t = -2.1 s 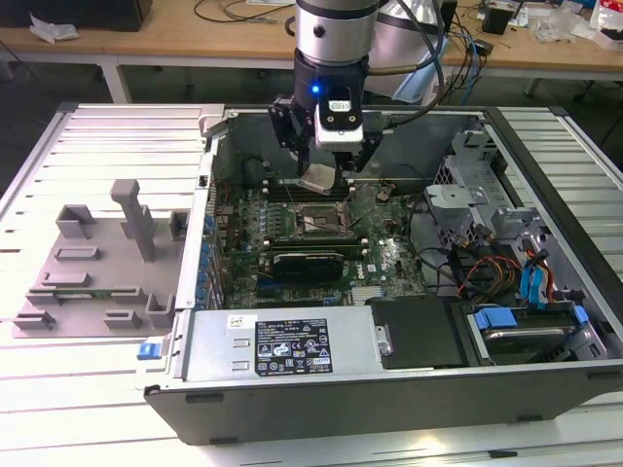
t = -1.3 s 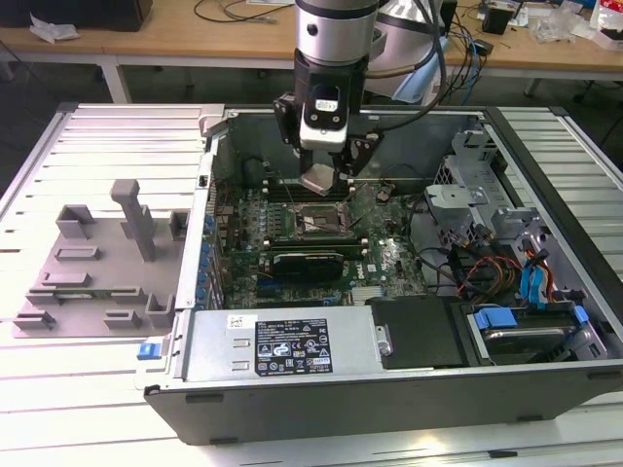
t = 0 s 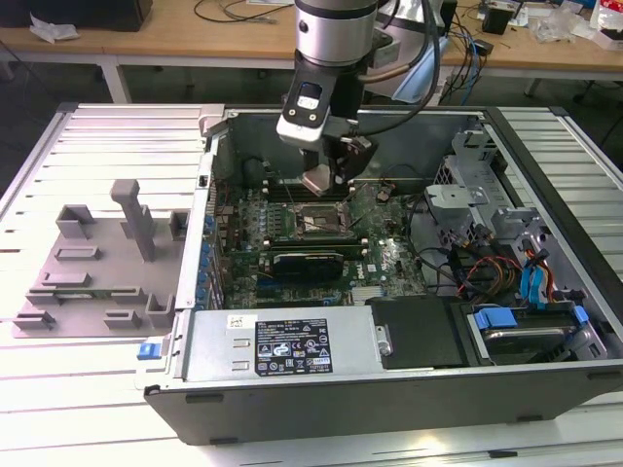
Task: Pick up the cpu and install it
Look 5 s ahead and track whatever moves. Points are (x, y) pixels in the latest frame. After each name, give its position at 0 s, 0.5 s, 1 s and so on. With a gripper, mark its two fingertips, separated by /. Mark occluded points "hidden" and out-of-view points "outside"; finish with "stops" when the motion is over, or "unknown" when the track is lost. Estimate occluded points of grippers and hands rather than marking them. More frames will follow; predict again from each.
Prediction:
gripper: (334, 193)/(312, 175) (333, 194)/(314, 174) (332, 195)/(316, 174) (331, 196)/(318, 174) (329, 197)/(319, 175) (329, 197)/(319, 175) (328, 201)/(319, 179) (328, 204)/(320, 181) stops

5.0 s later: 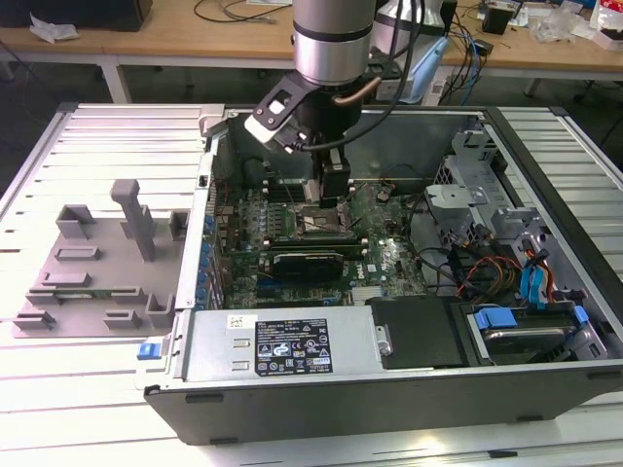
silver CPU chip: (316, 192) (316, 192) (316, 191) (315, 192) (315, 193) (315, 196) (315, 198) (316, 199) stops
gripper: (326, 207)/(321, 184) (326, 207)/(321, 184) (325, 204)/(320, 182) (325, 206)/(320, 184) (324, 208)/(320, 186) (324, 210)/(320, 188) (324, 213)/(320, 191) (325, 217)/(320, 195) stops

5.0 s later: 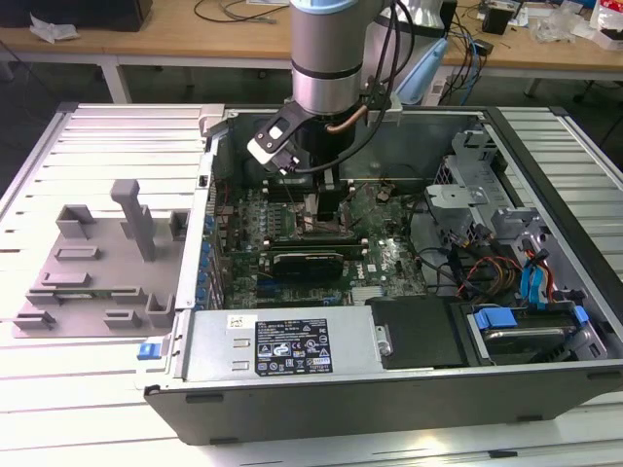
gripper: (324, 220)/(321, 198) (324, 219)/(321, 198) (324, 222)/(321, 201) (326, 224)/(323, 203) (326, 225)/(323, 204) (325, 225)/(322, 204) (325, 225)/(322, 204) (324, 227)/(321, 206) stops

